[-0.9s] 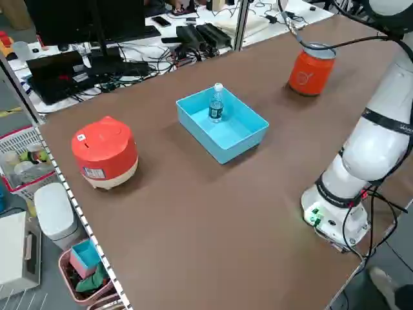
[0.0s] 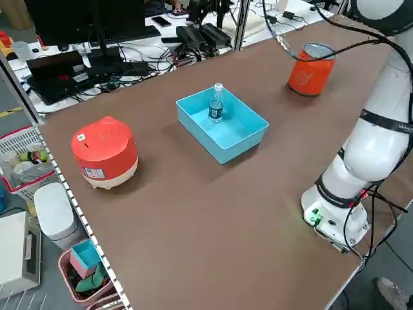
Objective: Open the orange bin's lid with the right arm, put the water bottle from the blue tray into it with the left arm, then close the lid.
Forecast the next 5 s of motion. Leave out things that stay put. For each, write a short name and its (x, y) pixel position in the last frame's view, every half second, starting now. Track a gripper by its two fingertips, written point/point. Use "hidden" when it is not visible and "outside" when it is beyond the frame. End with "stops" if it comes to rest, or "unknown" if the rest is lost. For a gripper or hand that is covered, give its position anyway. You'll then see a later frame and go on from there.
clear water bottle: (216, 103) (216, 103) (216, 103) (216, 104) (216, 98) (218, 84) (219, 70) (251, 51) (282, 33) (300, 31) (311, 39)
orange bin's grey lid: (319, 50) (319, 50) (319, 50) (319, 50) (319, 50) (319, 50) (319, 50) (322, 47) (325, 43) stops
left gripper: (194, 26)/(219, 27) (200, 52)/(221, 50) (206, 78)/(223, 73) (210, 95)/(223, 88) (213, 89)/(222, 85) (215, 72)/(223, 68) (217, 56)/(225, 52) (247, 38)/(255, 35) (278, 21)/(286, 18) (298, 18)/(306, 16) (309, 25)/(317, 24)
right gripper: outside outside outside (329, 33)/(331, 34) (321, 45)/(323, 46) (318, 48)/(320, 49) (315, 51)/(318, 52) (322, 36)/(325, 37) (330, 21)/(333, 22) (333, 15)/(336, 16) (333, 14)/(336, 16)

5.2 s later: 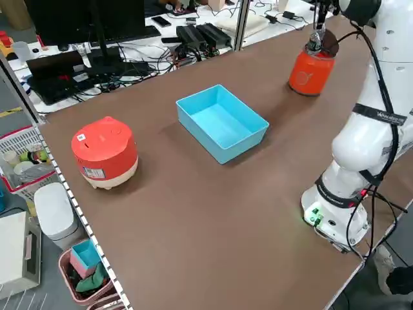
orange bin's grey lid: (327, 42) (327, 42) (326, 42) (325, 44) (324, 45) (322, 48) (319, 50) stops
left gripper: (314, 28)/(322, 27) (303, 26)/(314, 23) (284, 24)/(299, 19) (256, 21)/(273, 16) (228, 19)/(246, 12) (223, 19)/(241, 12) (224, 19)/(242, 12) (223, 17)/(241, 11) stops
right gripper: (334, 14)/(336, 15) (334, 14)/(336, 15) (332, 18)/(335, 19) (329, 26)/(331, 28) (325, 35)/(328, 36) (321, 43)/(324, 44) (319, 47)/(321, 48) (324, 37)/(327, 38) (329, 27)/(332, 28) (334, 19)/(336, 20) outside

